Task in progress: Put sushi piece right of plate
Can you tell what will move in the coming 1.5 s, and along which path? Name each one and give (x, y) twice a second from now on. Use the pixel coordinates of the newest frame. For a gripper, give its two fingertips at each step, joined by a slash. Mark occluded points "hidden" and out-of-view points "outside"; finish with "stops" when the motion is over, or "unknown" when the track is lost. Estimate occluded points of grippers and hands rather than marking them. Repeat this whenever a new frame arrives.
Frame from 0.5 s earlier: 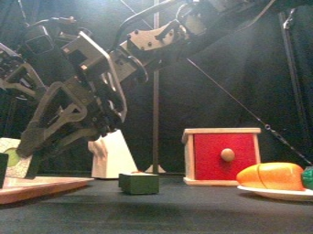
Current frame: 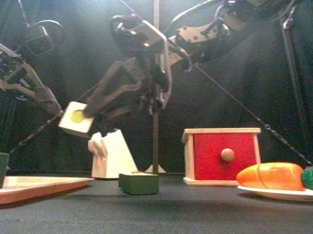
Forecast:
sushi piece with green center: (78, 119) (151, 135) (172, 170) (187, 181)
right gripper: (85, 114)/(90, 123) (156, 130)/(161, 137) (165, 144)/(169, 154) (164, 142)/(168, 154)

